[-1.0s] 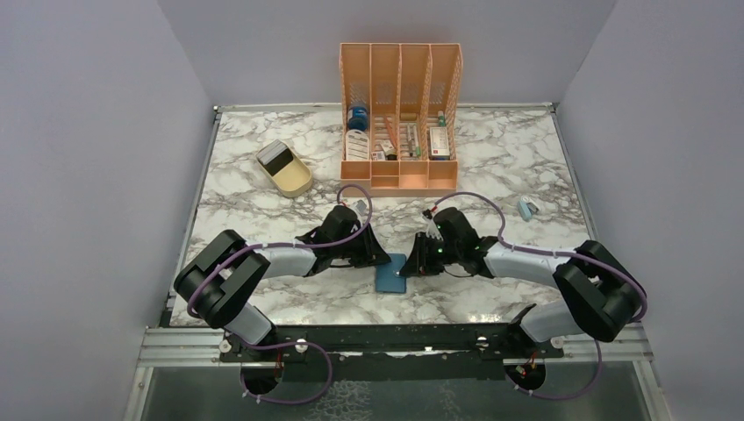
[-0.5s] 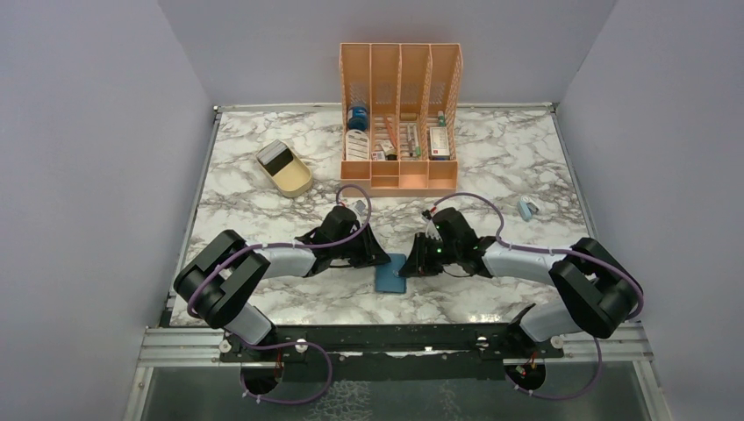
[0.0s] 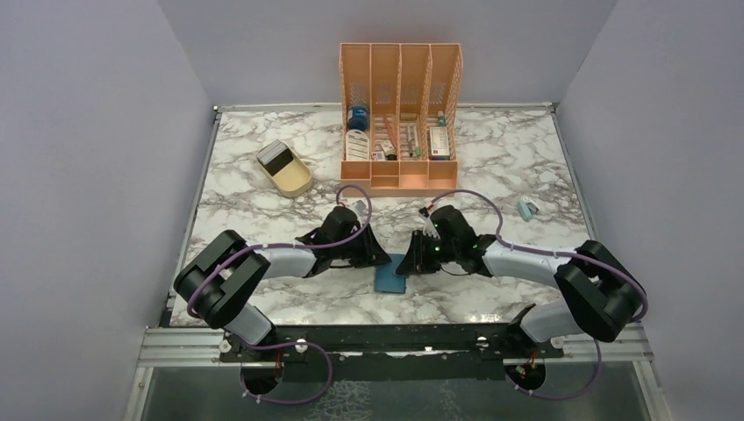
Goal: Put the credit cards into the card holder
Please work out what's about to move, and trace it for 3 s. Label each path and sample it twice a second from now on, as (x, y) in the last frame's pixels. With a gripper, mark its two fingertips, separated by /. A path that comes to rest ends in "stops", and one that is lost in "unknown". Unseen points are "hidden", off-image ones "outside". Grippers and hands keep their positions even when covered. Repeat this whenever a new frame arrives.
robot's left gripper: (385, 260)/(389, 259) (386, 260)/(390, 259) (386, 260)/(390, 259) (385, 261)/(389, 259) (385, 261)/(389, 259) (382, 263)/(386, 261) (366, 249)/(375, 246)
robot's right gripper: (397, 271)/(401, 271) (397, 271)/(400, 272) (395, 270)/(398, 270) (394, 270)/(396, 270) (395, 269)/(397, 269) (394, 269)/(397, 269) (394, 255)/(404, 253)

